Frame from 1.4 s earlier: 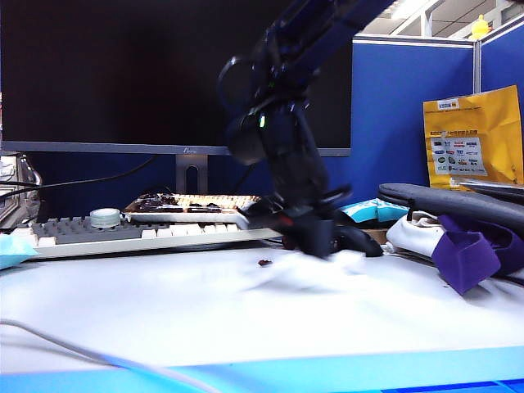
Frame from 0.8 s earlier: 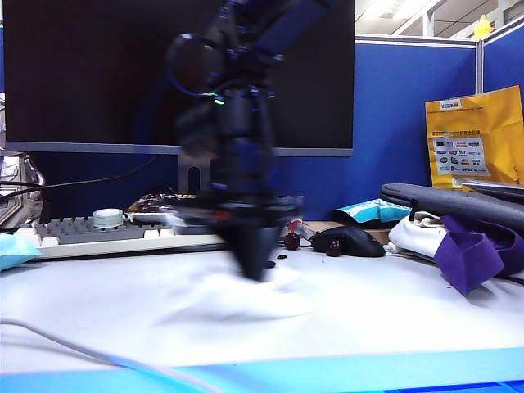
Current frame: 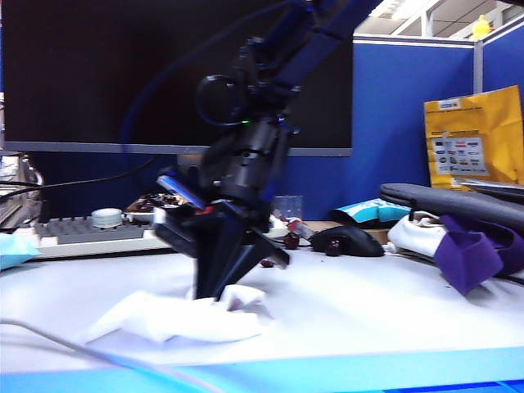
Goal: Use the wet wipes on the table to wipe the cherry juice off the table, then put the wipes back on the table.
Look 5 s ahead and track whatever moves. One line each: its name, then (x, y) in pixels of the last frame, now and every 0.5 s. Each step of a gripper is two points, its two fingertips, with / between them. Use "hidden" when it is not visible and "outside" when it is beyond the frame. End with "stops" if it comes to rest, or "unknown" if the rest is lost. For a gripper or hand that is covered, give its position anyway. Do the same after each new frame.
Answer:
white wet wipe: (182, 316) (311, 286) (290, 282) (212, 287) (271, 274) (320, 259) (308, 229) (311, 200) (288, 166) (278, 242) (278, 261)
robot's right gripper: (197, 314)/(198, 314) (346, 291)/(348, 290) (326, 289)/(327, 289) (183, 302)/(185, 303) (313, 283)/(315, 283) (333, 271)/(334, 270) (285, 208)/(299, 207) (276, 144)/(305, 145) (259, 100)/(282, 103) (232, 46)/(246, 56) outside

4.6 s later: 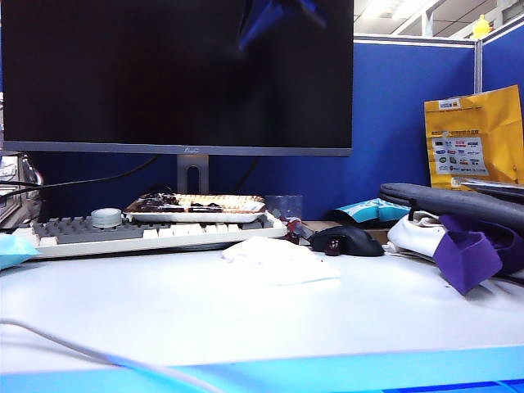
robot's right gripper: (237, 37)/(239, 39) outside outside outside outside outside outside outside outside outside outside

